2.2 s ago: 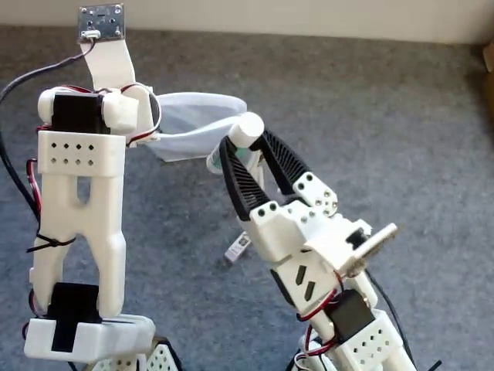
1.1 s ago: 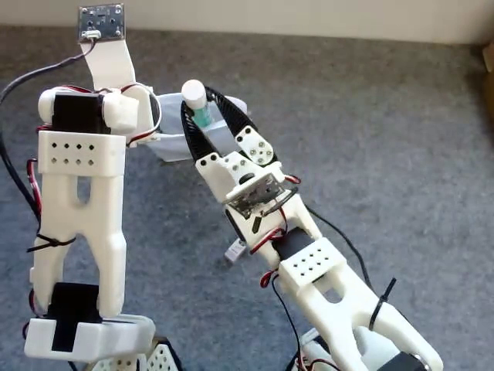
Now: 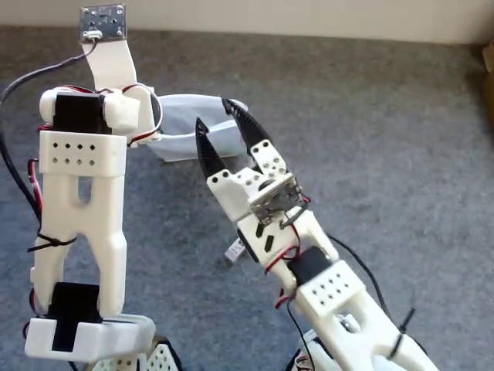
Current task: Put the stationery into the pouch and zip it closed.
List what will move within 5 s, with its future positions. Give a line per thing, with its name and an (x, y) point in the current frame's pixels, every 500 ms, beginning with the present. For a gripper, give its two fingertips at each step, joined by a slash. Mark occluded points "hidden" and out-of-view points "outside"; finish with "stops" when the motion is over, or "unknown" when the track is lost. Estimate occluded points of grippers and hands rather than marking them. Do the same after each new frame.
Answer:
right gripper: (198, 117)/(222, 98) (213, 144)/(238, 125) (222, 172)/(246, 159) (232, 200)/(254, 192) (237, 222)/(258, 218) (239, 235)/(260, 232) (240, 240)/(260, 236) (240, 238)/(260, 238) (240, 235)/(259, 238) (242, 234)/(258, 237) (244, 233)/(256, 237)

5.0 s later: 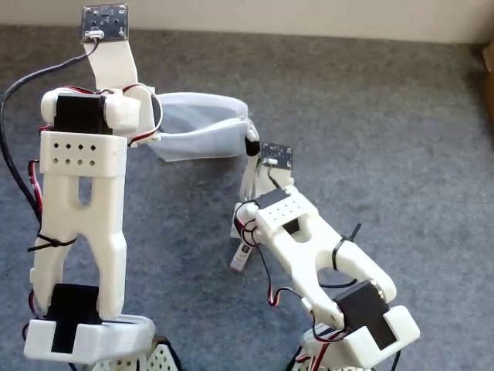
small lilac pencil lead case: (245, 250) (245, 244) (243, 238) (239, 234) (237, 222) (235, 214) (234, 207) (229, 186) (226, 162) (222, 137) (209, 107)
right gripper: (244, 233)/(256, 237) (243, 226)/(256, 228) (239, 218)/(253, 219) (234, 211)/(250, 209) (232, 199)/(248, 195) (233, 190)/(248, 185) (232, 183)/(248, 177) (227, 164)/(243, 156) (226, 143)/(243, 133) (218, 121)/(235, 109) (192, 95)/(209, 82)

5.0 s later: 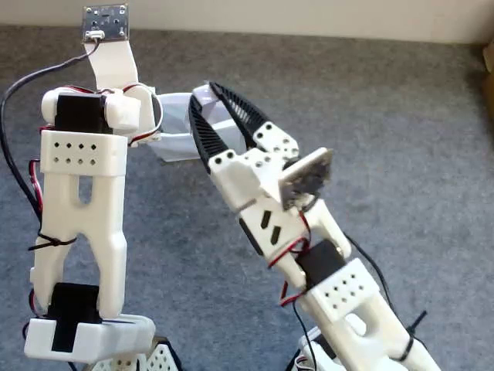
small lilac pencil lead case: (209, 107) (205, 109) (204, 117) (203, 125) (202, 130) stops
right gripper: (193, 95)/(210, 82) (186, 97)/(204, 82) (197, 108)/(220, 90) (208, 120)/(236, 98) (223, 136)/(255, 113) (247, 160)/(280, 143) (250, 177)/(280, 162) (240, 181)/(266, 165) (239, 179)/(265, 163) (239, 179)/(265, 163) (239, 170)/(264, 156)

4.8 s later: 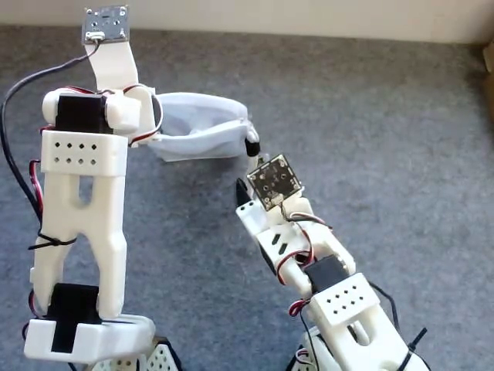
translucent white zipper pouch: (194, 127) (194, 125) (194, 124) (194, 122) (195, 127) (195, 134) (200, 137) (236, 160) (278, 189) (321, 203) (342, 202)
white and green glue stick: hidden hidden hidden hidden hidden (190, 139) (193, 134) (241, 152) hidden hidden hidden
small lilac pencil lead case: (202, 130) hidden hidden hidden (208, 136) (212, 145) (217, 155) (240, 167) (275, 212) hidden hidden
left gripper: (145, 125)/(151, 127) (145, 125)/(151, 126) (145, 124)/(151, 126) (144, 123)/(150, 124) (146, 124)/(152, 125) (151, 124)/(157, 126) (159, 117)/(165, 119) (210, 130)/(216, 133) (262, 153)/(269, 158) (294, 151)/(310, 176) (290, 157)/(311, 194)
right gripper: (239, 179)/(265, 163) (240, 153)/(262, 143) (242, 132)/(259, 127) (241, 130)/(254, 127) (244, 154)/(256, 148) (251, 184)/(263, 176) (258, 199)/(269, 191) (270, 238)/(282, 230) (285, 257)/(299, 246) (285, 258)/(303, 246) (296, 248)/(315, 238)

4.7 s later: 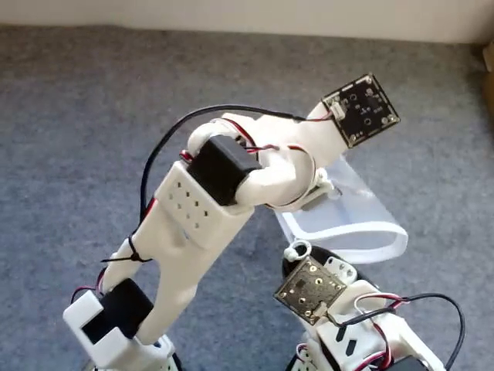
translucent white zipper pouch: (338, 208) (345, 198) (352, 188) (353, 188) (353, 188) (351, 189) (346, 202) (345, 199) (345, 197) (344, 193) (343, 189)
white and green glue stick: hidden hidden hidden (307, 174) (307, 174) (306, 175) (299, 188) (298, 189) stops
small lilac pencil lead case: hidden hidden hidden (324, 182) (324, 182) (323, 182) (317, 193) (317, 193) (316, 192) (314, 191) (312, 190)
left gripper: (306, 151)/(326, 184) (279, 161)/(301, 201) (251, 172)/(276, 219) (274, 188)/(293, 227) (303, 196)/(316, 233) (310, 198)/(316, 213) (307, 206)/(311, 213) (309, 209)/(312, 214) (310, 211)/(313, 216) (309, 208)/(312, 214) (307, 206)/(310, 212)
right gripper: (286, 258)/(304, 247) (303, 242)/(323, 233) (320, 225)/(341, 219) (320, 223)/(342, 217) (320, 223)/(342, 217) (317, 226)/(340, 220) (309, 240)/(330, 233) (311, 238)/(333, 231) (314, 237)/(336, 230) (333, 223)/(355, 218) (352, 209)/(373, 206)

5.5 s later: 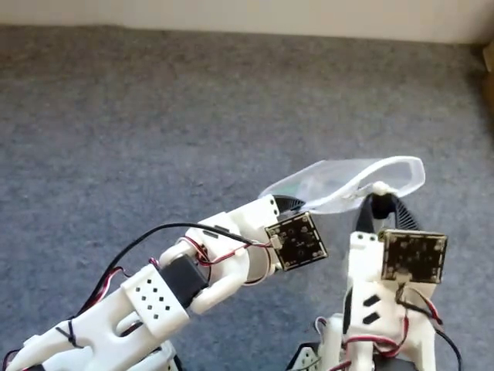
translucent white zipper pouch: (342, 185) (342, 185) (338, 189) (333, 192) (331, 191) (329, 190) (327, 189) (305, 178) (272, 161) (241, 160) (228, 165)
white and green glue stick: (293, 189) (293, 189) hidden hidden hidden hidden (286, 190) (278, 189) hidden hidden (174, 169)
left gripper: (306, 203)/(308, 209) (306, 204)/(309, 210) (302, 202)/(305, 208) (297, 199)/(301, 206) (303, 201)/(306, 207) (308, 202)/(311, 209) (310, 201)/(313, 207) (281, 185)/(287, 192) (246, 167)/(255, 175) (231, 165)/(237, 171) (220, 163)/(230, 174)
right gripper: (370, 196)/(392, 194) (386, 189)/(409, 191) (370, 195)/(393, 196) (354, 201)/(377, 201) (378, 196)/(401, 197) (401, 190)/(426, 192) (417, 185)/(442, 186) (405, 189)/(444, 191) (381, 199)/(439, 201) (359, 206)/(415, 202) (347, 214)/(402, 207)

